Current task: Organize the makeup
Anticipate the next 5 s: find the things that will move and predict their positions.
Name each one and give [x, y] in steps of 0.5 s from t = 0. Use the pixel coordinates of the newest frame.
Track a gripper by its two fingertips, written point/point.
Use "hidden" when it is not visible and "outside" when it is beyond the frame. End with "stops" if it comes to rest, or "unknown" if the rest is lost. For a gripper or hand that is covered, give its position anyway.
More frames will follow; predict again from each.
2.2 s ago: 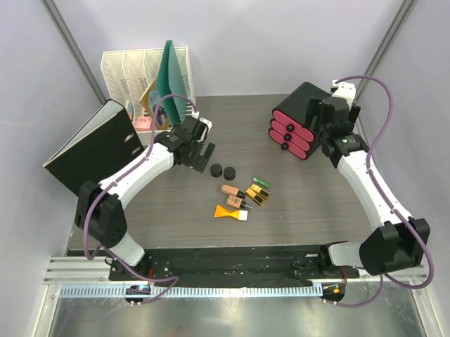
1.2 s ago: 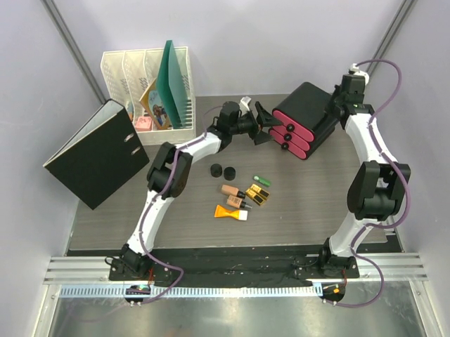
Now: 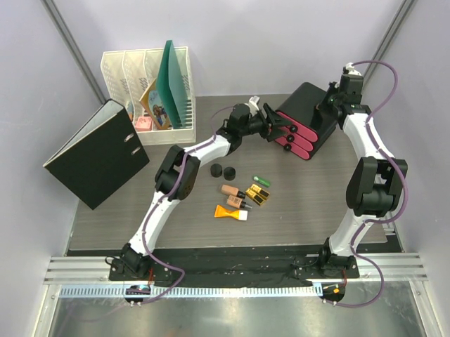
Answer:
pink drawer with black knob: [302, 119] [302, 119] [300, 122] [296, 128] [291, 134] stops
orange tube with white cap: [231, 213] [231, 213] [231, 213] [231, 213] [231, 213] [231, 213] [231, 213] [231, 213] [231, 214] [237, 208] [256, 186]
left gripper: [285, 133]/[292, 123] [292, 134]/[297, 128] [289, 137]/[294, 132] [285, 143]/[290, 138] [277, 151]/[283, 147] [263, 154]/[280, 149] [241, 179]/[241, 172] [230, 208]/[221, 198] [231, 218]/[226, 210] [237, 211]/[232, 206] [254, 189]/[249, 185]

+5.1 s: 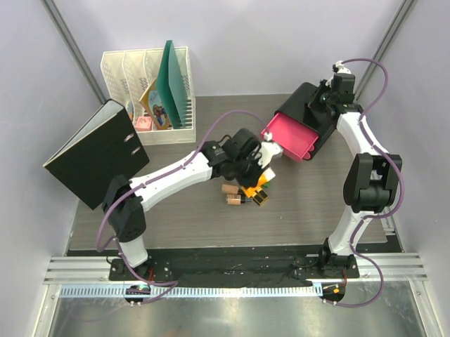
orange tube with white cap: [258, 183] [288, 144] [295, 127] [292, 140] stops
beige foundation pump bottle: [238, 200] [238, 200] [238, 200] [238, 200] [238, 200] [238, 200] [238, 200] [237, 205] [239, 205] [261, 170] [277, 138]
left gripper: [256, 187]/[250, 183] [287, 150]/[282, 146] [296, 133]/[290, 130] [305, 138]/[290, 138] [266, 164]/[252, 160] [241, 188]/[229, 181] [239, 203]/[231, 194] [241, 211]/[236, 203] [244, 210]/[239, 203] [266, 175]/[258, 170] [284, 140]/[273, 139]

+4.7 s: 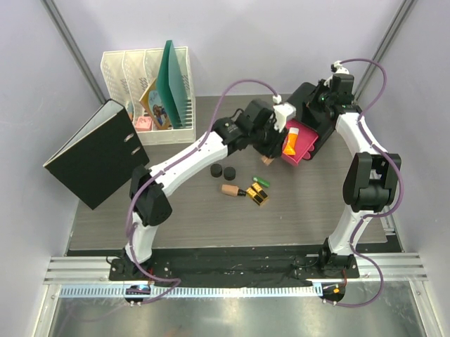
beige foundation pump bottle: [272, 152] [279, 131] [283, 129] [279, 140] stops
left gripper: [277, 156]/[269, 152] [287, 132]/[276, 132] [290, 129]/[279, 129] [293, 129]/[276, 129] [257, 149]/[246, 141] [233, 198]/[227, 187] [233, 198]/[228, 189] [235, 188]/[230, 181] [252, 155]/[246, 149] [267, 142]/[260, 137] [275, 137]/[267, 133]

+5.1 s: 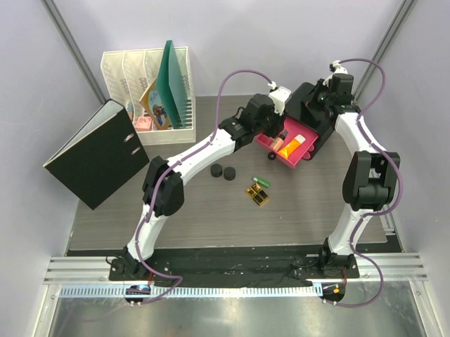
pink drawer with black knob: [287, 140] [287, 140] [287, 140] [287, 140] [287, 140] [287, 140] [291, 135] [298, 126] [303, 119] stops
orange tube with white cap: [292, 146] [292, 147] [292, 147] [292, 147] [292, 147] [292, 147] [298, 140] [307, 130] hidden hidden hidden
beige foundation pump bottle: [278, 141] [280, 142] [281, 143] [281, 143] [281, 143] [281, 143] [287, 136] [296, 126] hidden hidden hidden
beige foundation bottle with black cap: hidden [273, 136] [273, 137] [273, 136] [273, 136] [273, 136] [278, 130] [287, 121] hidden hidden hidden
left gripper: [276, 136]/[269, 132] [279, 138]/[270, 133] [280, 140]/[268, 134] [252, 141]/[243, 139] [254, 166]/[245, 163] [266, 164]/[262, 161] [276, 152]/[273, 149] [286, 139]/[284, 136] [289, 137]/[288, 134] [286, 145]/[287, 141] [289, 143]/[294, 137]

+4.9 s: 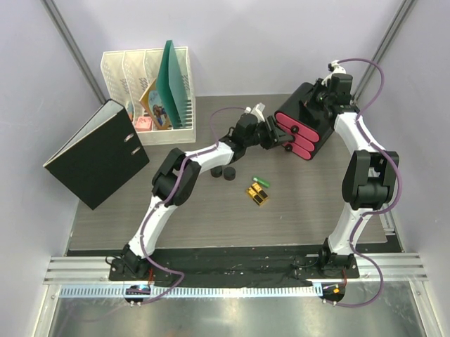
pink drawer with black knob: [300, 129] [300, 129] [300, 129] [297, 134] [289, 144] stops
left gripper: [288, 143]/[293, 138] [290, 141]/[295, 136] [290, 140]/[294, 136] [287, 145]/[290, 141] [276, 158]/[278, 155] [268, 162]/[274, 159] [248, 170]/[239, 165] [231, 175]/[221, 171] [220, 172]/[209, 168] stops

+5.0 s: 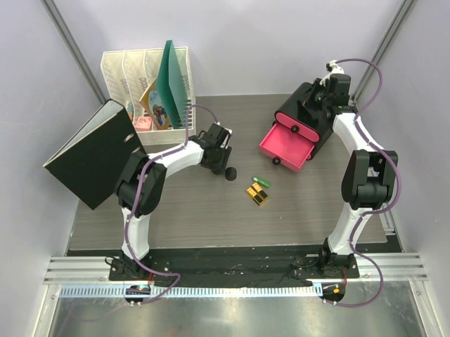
small round black jar: [217, 168] [240, 138] [261, 139] [274, 143] [274, 145] [273, 150] stops
small round black jar: [231, 173] [231, 173] [231, 173] [231, 173] [231, 173] [231, 173] [231, 173] [231, 173] [239, 161] [250, 147] [286, 145]
left gripper: [222, 172]/[212, 168] [245, 143]/[235, 139] [267, 143]/[257, 140] [281, 147]/[270, 144] [282, 146]/[270, 143] [280, 146]/[266, 143] [259, 162]/[245, 158] [239, 177]/[225, 172] [247, 165]/[234, 161] [256, 152]/[245, 148] [292, 149]/[282, 146]

